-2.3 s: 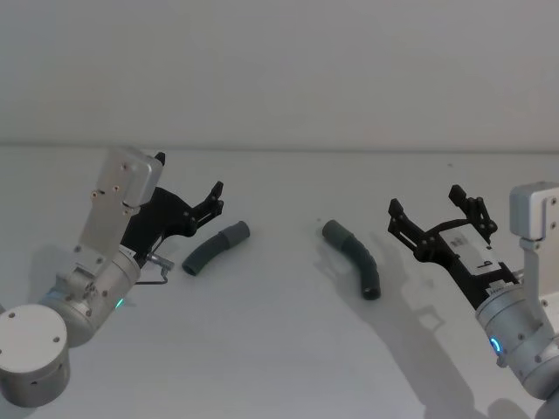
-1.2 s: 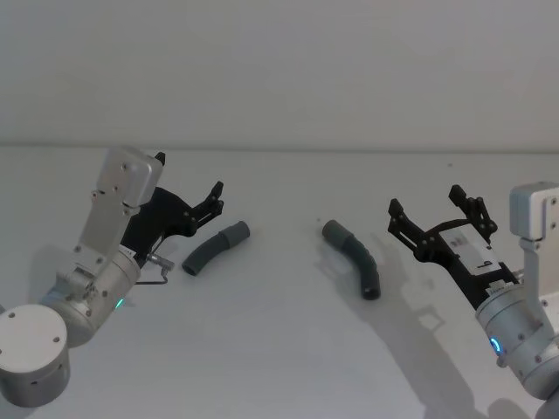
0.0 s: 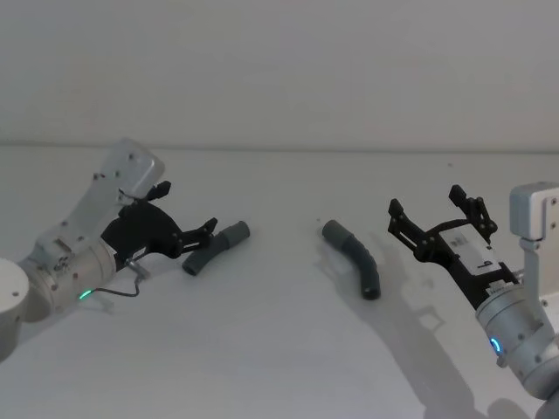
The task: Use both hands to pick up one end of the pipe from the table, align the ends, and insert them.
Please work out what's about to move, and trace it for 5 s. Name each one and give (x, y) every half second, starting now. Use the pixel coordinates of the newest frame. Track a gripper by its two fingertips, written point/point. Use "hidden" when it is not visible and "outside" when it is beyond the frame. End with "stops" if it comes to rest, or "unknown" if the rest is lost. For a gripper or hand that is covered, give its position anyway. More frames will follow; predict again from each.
robot's left gripper: (170, 183)/(214, 220) (184, 181)/(223, 220) (189, 190)/(226, 227) (193, 198)/(229, 233) (200, 202)/(235, 235) (208, 202)/(242, 235) (211, 205)/(245, 236) (212, 210)/(246, 241) (213, 214)/(245, 242) (220, 221)/(237, 236) (222, 223)/(234, 234)

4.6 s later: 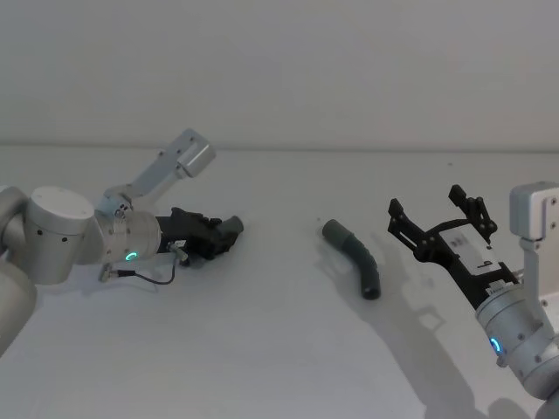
robot's right gripper: (394, 204)/(452, 189) (394, 204)/(452, 189) (394, 204)/(452, 189) (394, 204)/(452, 189) (394, 204)/(452, 189) (394, 204)/(452, 189) (394, 204)/(452, 189) (383, 217)/(440, 198) (354, 243)/(405, 214) (347, 243)/(395, 214) (345, 251)/(390, 226)

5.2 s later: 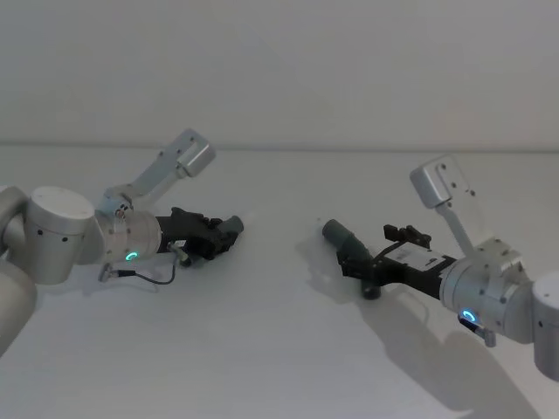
gray hose with white connector: (212, 239) (212, 239) (212, 239) (212, 239) (212, 239) (212, 239) (212, 239) (213, 239) (225, 223) (236, 208) (238, 203)
gray hose with socket end: (355, 257) (355, 257) (355, 257) (355, 257) (349, 258) (346, 259) (345, 261) (345, 261) (348, 238) (364, 226) (368, 231)
robot's left gripper: (222, 224)/(234, 234) (222, 224)/(234, 234) (222, 224)/(234, 234) (222, 224)/(234, 234) (222, 224)/(234, 234) (222, 224)/(234, 234) (222, 224)/(234, 234) (222, 223)/(235, 234) (235, 208)/(247, 220) (252, 191)/(261, 206) (255, 184)/(261, 203)
robot's right gripper: (341, 255)/(385, 230) (335, 261)/(378, 237) (329, 264)/(371, 242) (325, 265)/(367, 246) (329, 263)/(361, 249) (340, 259)/(352, 254) (340, 259)/(352, 254) (340, 259)/(351, 253) (342, 237)/(354, 230) (358, 220)/(368, 211) (365, 233)/(373, 221)

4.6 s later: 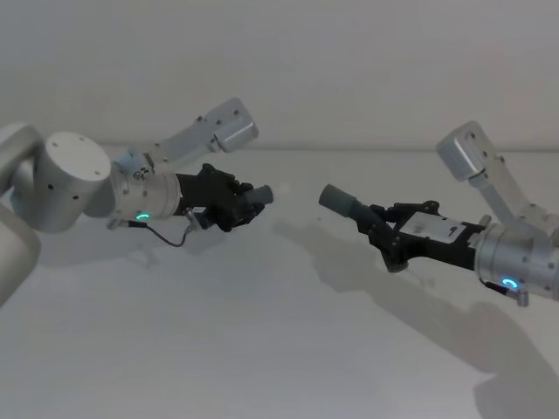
gray hose with socket end: (367, 223) (368, 233) (366, 241) (362, 244) (363, 245) (365, 243) (367, 241) (368, 241) (369, 242) (367, 239) (364, 237)
robot's left gripper: (253, 189)/(261, 205) (256, 184)/(261, 204) (261, 187)/(263, 207) (267, 187)/(268, 208) (268, 190)/(268, 212) (269, 192)/(269, 214) (272, 194)/(272, 216) (268, 193)/(268, 215) (265, 192)/(265, 214) stops
robot's right gripper: (360, 223)/(370, 213) (365, 235)/(372, 223) (359, 241)/(366, 228) (353, 245)/(360, 232) (355, 245)/(362, 232) (357, 243)/(364, 230) (359, 240)/(365, 227) (363, 242)/(369, 229) (362, 242)/(368, 229) (359, 238)/(365, 225) (356, 238)/(363, 225)

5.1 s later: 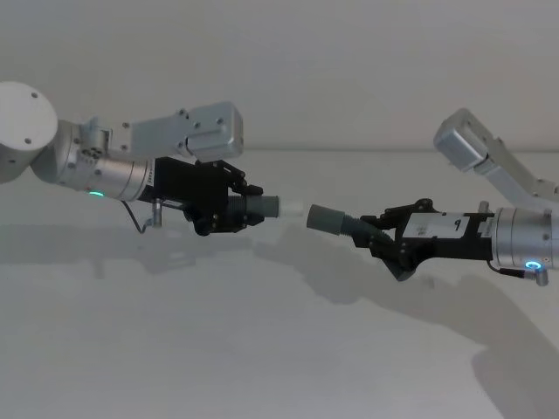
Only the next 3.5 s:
gray hose with socket end: (363, 237) (362, 231) (358, 228) (355, 230) stops
robot's right gripper: (356, 237)/(362, 224) (354, 232)/(360, 219) (349, 228)/(356, 215) (344, 229)/(351, 217) (343, 228)/(349, 215) (342, 222)/(349, 210) (339, 221)/(345, 208) (338, 220)/(343, 208)

